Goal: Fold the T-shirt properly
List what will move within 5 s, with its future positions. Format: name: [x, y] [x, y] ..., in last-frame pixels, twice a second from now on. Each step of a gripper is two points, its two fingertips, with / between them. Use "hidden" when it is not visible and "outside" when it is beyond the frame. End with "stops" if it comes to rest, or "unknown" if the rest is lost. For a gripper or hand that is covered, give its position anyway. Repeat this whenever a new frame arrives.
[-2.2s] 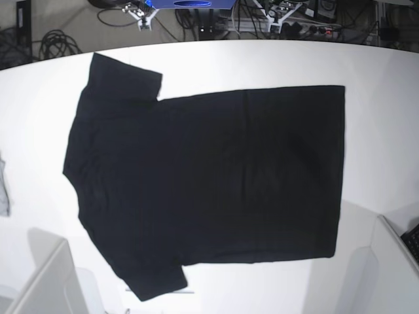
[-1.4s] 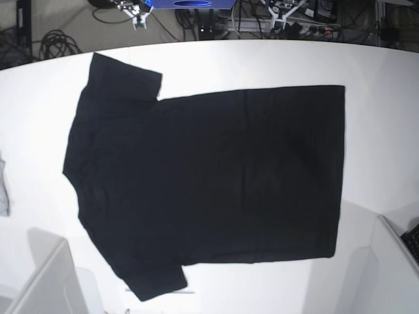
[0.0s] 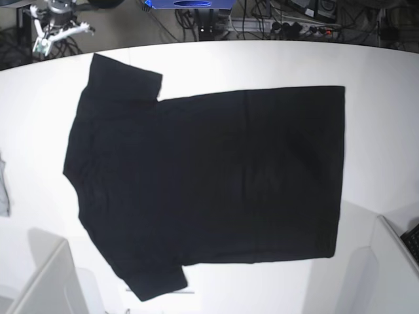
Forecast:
black T-shirt: [200, 176] [200, 176] [200, 176] [200, 176] [200, 176] [200, 176] [200, 176] [200, 176] [197, 169] [193, 157] [192, 146]
robot's left gripper: [378, 25]/[378, 25] [381, 53]/[381, 53] [375, 81]/[348, 86] [375, 90]/[351, 93] [374, 87]/[351, 90] [372, 86]/[350, 91] [348, 92]/[328, 98] [335, 103]/[320, 108] [325, 97]/[325, 97] [323, 76]/[323, 77] [325, 83]/[324, 83]
robot's right gripper: [50, 51]/[50, 50] [69, 98]/[68, 98] [75, 99]/[54, 93] [91, 91]/[72, 86] [100, 93]/[83, 89] [107, 92]/[93, 90] [103, 89]/[102, 89] [103, 89]/[102, 89] [92, 80]/[92, 80] [86, 64]/[85, 64] [76, 67]/[75, 66]

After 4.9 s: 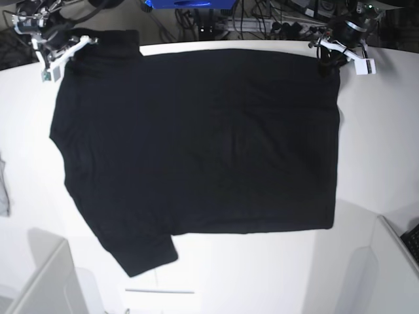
black T-shirt: [192, 145] [192, 153] [191, 164] [196, 170] [198, 173] [201, 176] stops
robot's left gripper: [323, 79]/[322, 79] [329, 100]/[329, 100] [325, 116]/[324, 117] [328, 125]/[328, 125] [332, 133]/[332, 133] [339, 141]/[339, 142] [336, 151]/[336, 151] [347, 166]/[332, 174] [372, 146]/[356, 158] [361, 111]/[347, 123] [356, 123]/[344, 136]
robot's right gripper: [77, 65]/[76, 65] [71, 85]/[71, 84] [63, 108]/[63, 108] [82, 132]/[81, 132] [93, 147]/[92, 147] [102, 160]/[101, 160] [106, 158]/[105, 158] [101, 170]/[90, 167] [51, 158]/[37, 144] [65, 122]/[56, 107] [72, 126]/[65, 110]

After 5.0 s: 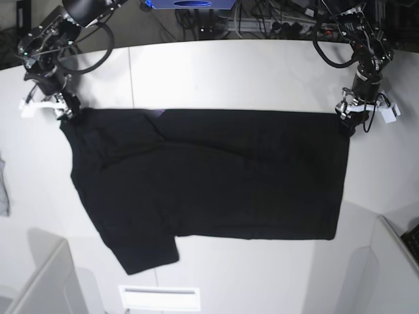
black T-shirt: [203, 178] [203, 178] [203, 178] [205, 168] [206, 153] [207, 138] [207, 127] [208, 126] stops
robot's left gripper: [356, 123]/[344, 136] [348, 128]/[336, 140] [340, 128]/[339, 129] [344, 115]/[343, 116] [344, 95]/[343, 96] [345, 74]/[344, 75] [346, 71]/[344, 72] [364, 72]/[353, 78] [403, 99]/[384, 110] [404, 143]/[379, 150] [385, 165]/[360, 171]
robot's right gripper: [72, 126]/[65, 110] [75, 133]/[68, 118] [75, 121]/[74, 120] [76, 112]/[75, 111] [72, 90]/[71, 89] [73, 73]/[72, 73] [74, 68]/[74, 68] [73, 80]/[64, 70] [45, 121]/[35, 112] [61, 170]/[47, 163] [97, 205]/[79, 200]

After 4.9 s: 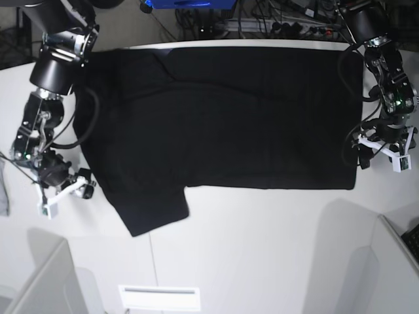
robot's left gripper: [386, 163]/[362, 168] [388, 168]/[364, 175] [388, 168]/[364, 175] [385, 163]/[362, 170] [382, 169]/[361, 179] [367, 183]/[345, 191] [359, 187]/[340, 192] [345, 188]/[345, 188] [347, 186]/[346, 186] [348, 189]/[347, 189] [353, 183]/[352, 183]
robot's right gripper: [91, 201]/[73, 196] [108, 224]/[89, 216] [119, 218]/[101, 209] [128, 212]/[115, 208] [120, 208]/[120, 208] [121, 208]/[120, 208] [121, 208]/[120, 208] [121, 208]/[120, 208] [119, 205]/[119, 205] [118, 213]/[118, 213] [104, 208]/[103, 208]

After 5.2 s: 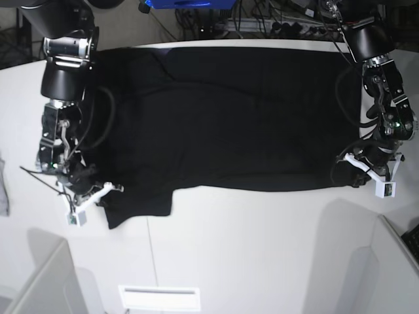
black T-shirt: [211, 123] [213, 117] [213, 110] [213, 104] [213, 99] [212, 94] stops
robot's left gripper: [354, 185]/[353, 185] [363, 174]/[363, 174] [367, 162]/[366, 162] [366, 155]/[365, 155] [365, 148]/[364, 148] [364, 142]/[363, 141] [364, 132]/[363, 132] [363, 127]/[362, 126] [371, 126]/[354, 122] [359, 117]/[359, 117] [342, 111]/[342, 111]
robot's right gripper: [105, 208]/[105, 208] [96, 198]/[95, 198] [95, 181]/[94, 181] [85, 172]/[85, 172] [73, 155]/[73, 154] [78, 137]/[77, 137] [70, 121]/[70, 121] [82, 105]/[81, 105] [86, 105]/[73, 101] [90, 113]/[90, 113] [90, 109]/[90, 109]

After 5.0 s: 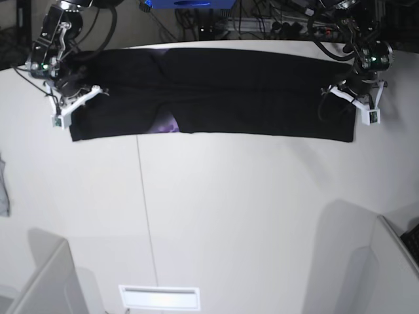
black T-shirt: [212, 93] [213, 113] [214, 134] [215, 150] [215, 150] [215, 150] [215, 150] [224, 149] [232, 148] [225, 148] [213, 148]
robot's left gripper: [342, 111]/[342, 111] [341, 136]/[340, 136] [339, 162]/[338, 162] [353, 171]/[353, 171] [378, 155]/[376, 155] [371, 154]/[348, 162] [357, 159]/[343, 165] [352, 158]/[350, 159] [368, 162]/[366, 162] [350, 159]/[348, 159] [303, 161]/[300, 161]
robot's right gripper: [90, 109]/[90, 109] [94, 137]/[94, 137] [100, 165]/[99, 165] [92, 179]/[92, 179] [90, 174]/[90, 174] [93, 167]/[93, 167] [92, 165]/[92, 165] [92, 162]/[92, 162] [94, 159]/[94, 159] stops

